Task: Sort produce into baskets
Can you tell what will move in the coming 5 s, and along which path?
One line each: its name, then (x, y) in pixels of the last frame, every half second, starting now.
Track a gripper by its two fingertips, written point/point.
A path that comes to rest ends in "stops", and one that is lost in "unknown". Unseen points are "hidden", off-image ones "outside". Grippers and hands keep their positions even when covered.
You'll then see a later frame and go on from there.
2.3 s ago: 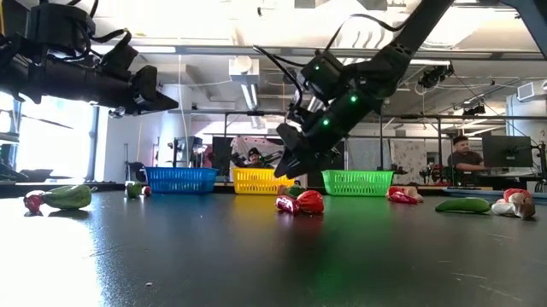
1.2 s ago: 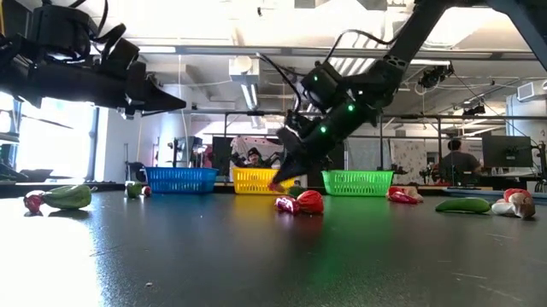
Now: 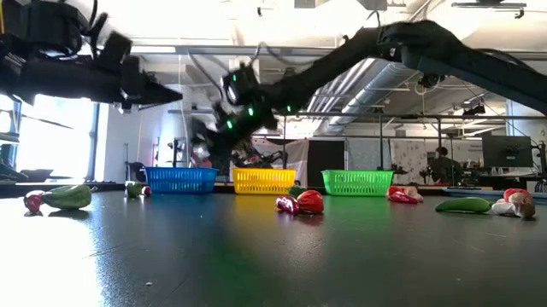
pinkish ginger piece: (412, 194) (412, 194) (412, 194) (412, 194) (412, 194) (412, 194) (412, 194) (412, 194) (413, 194) (365, 153) (282, 130)
left gripper: (183, 96)/(180, 99) (182, 98)/(180, 101) (182, 102)/(179, 104) (183, 105)/(180, 107) (186, 117)/(184, 120) (189, 119)/(187, 121) (190, 118)/(187, 120) (190, 118)/(187, 120) (188, 115)/(186, 118) (183, 110)/(181, 113) (183, 107)/(180, 109)
right gripper: (200, 164)/(207, 166) (197, 161)/(211, 168) (193, 157)/(211, 163) (207, 153)/(225, 153) (257, 142)/(272, 144) (350, 152)/(357, 155) (410, 178)/(416, 182) (416, 191)/(420, 194) (416, 196)/(421, 200) (370, 158)/(373, 163) (283, 138)/(287, 142)

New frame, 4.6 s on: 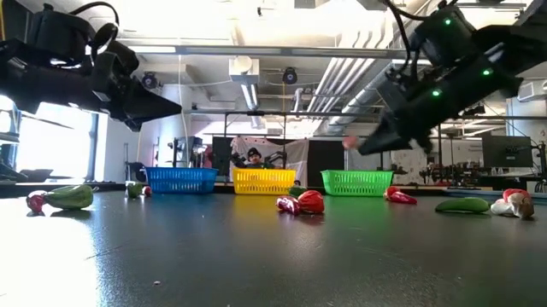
pinkish ginger piece: (353, 143) (270, 130) (220, 126) hidden hidden hidden hidden hidden hidden hidden hidden
left gripper: (182, 109)/(179, 112) (183, 107)/(180, 110) (183, 110)/(180, 113) (183, 110)/(180, 112) (183, 109)/(180, 112) (183, 106)/(180, 109) (182, 104)/(180, 106) (183, 101)/(154, 116) (142, 56)/(116, 84) (97, 44)/(73, 72) outside
right gripper: (358, 148)/(362, 153) (270, 137)/(275, 141) (218, 135)/(223, 139) (209, 151)/(216, 154) (200, 167)/(209, 170) (213, 162)/(225, 165) (226, 157)/(241, 160) (285, 148)/(299, 147) (317, 146)/(329, 148) stops

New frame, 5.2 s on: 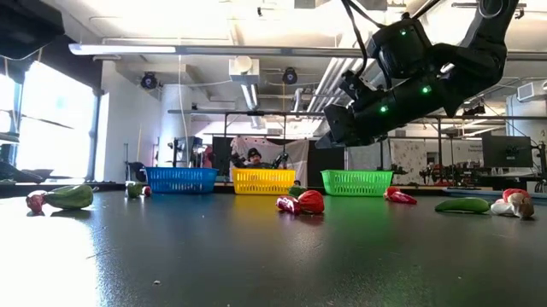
pale ginger piece: hidden hidden hidden hidden hidden (115, 136) (137, 140) (174, 148) hidden hidden hidden
left gripper: outside outside outside outside outside (133, 138)/(121, 139) (151, 143)/(142, 143) (181, 150)/(177, 150) (178, 171)/(174, 171) (186, 176)/(177, 176) (200, 165)/(191, 165)
right gripper: (315, 145)/(327, 147) (311, 142)/(321, 145) (308, 140)/(317, 144) (307, 140)/(316, 143) (307, 140)/(316, 143) (307, 140)/(316, 143) (307, 140)/(316, 144) (307, 141)/(316, 144) (307, 141)/(316, 144) (310, 141)/(320, 145) (319, 134)/(327, 137)

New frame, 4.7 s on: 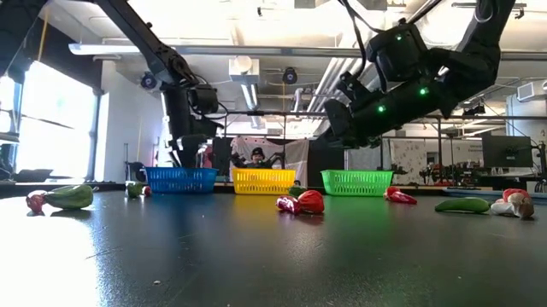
pinkish ginger piece: (521, 204) (521, 204) (521, 204) (521, 204) (521, 204) (491, 195) (486, 195) (486, 195) (409, 177) (331, 158) (279, 155)
left gripper: (193, 177)/(183, 177) (204, 157)/(197, 158) (207, 123)/(201, 124) (207, 96)/(203, 99) (207, 88)/(204, 91) (207, 85)/(204, 89) (206, 84)/(203, 88) (205, 88)/(203, 91) (204, 89)/(201, 93) (203, 91)/(200, 94) (199, 94)/(196, 97)
right gripper: (313, 142)/(323, 145) (323, 129)/(330, 132) (379, 144)/(383, 149) (470, 175)/(477, 182) (507, 189)/(517, 195) (508, 203)/(526, 205) (509, 185)/(520, 190) (477, 186)/(484, 189) (405, 169)/(410, 172) (332, 152)/(337, 154) (281, 151)/(286, 153)

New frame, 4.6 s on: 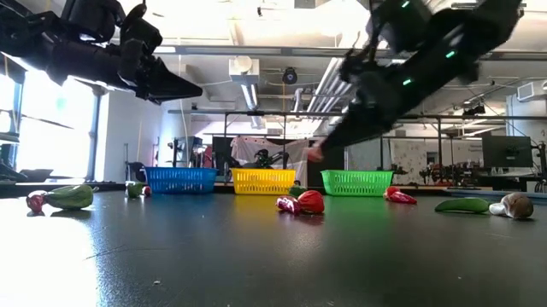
pinkish ginger piece: (315, 154) (270, 156) (224, 157) (196, 162) hidden hidden hidden hidden hidden hidden hidden
left gripper: (203, 91)/(200, 95) (198, 94)/(195, 97) (193, 97)/(191, 100) (178, 100)/(175, 102) (174, 89)/(172, 92) (174, 88)/(171, 91) (174, 93)/(171, 96) stops
right gripper: (318, 148)/(322, 151) (271, 151)/(277, 153) (225, 154)/(231, 156) (195, 159)/(203, 160) (199, 167)/(212, 169) (196, 158)/(213, 158) (225, 140)/(242, 140) outside outside outside outside

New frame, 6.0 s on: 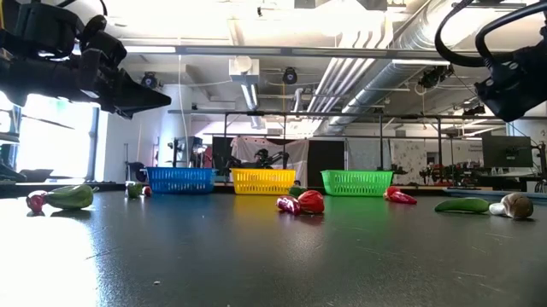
reddish-brown produce piece: hidden hidden (408, 155) (291, 145) (212, 144) (198, 151) hidden hidden hidden hidden hidden
left gripper: (172, 100)/(169, 103) (172, 93)/(170, 96) (172, 87)/(170, 90) (170, 82)/(168, 85) (169, 79)/(168, 82) (169, 80)/(168, 83) (169, 80)/(168, 83) (169, 79)/(168, 83) (169, 86)/(167, 89) (168, 93)/(167, 97) (168, 96)/(167, 99)
right gripper: outside outside (406, 145)/(411, 148) (290, 140)/(296, 142) (211, 142)/(217, 144) (198, 153)/(209, 154) (209, 153)/(226, 155) (230, 143)/(247, 142) (287, 133)/(302, 129) (405, 140)/(415, 141) (495, 178)/(505, 182)

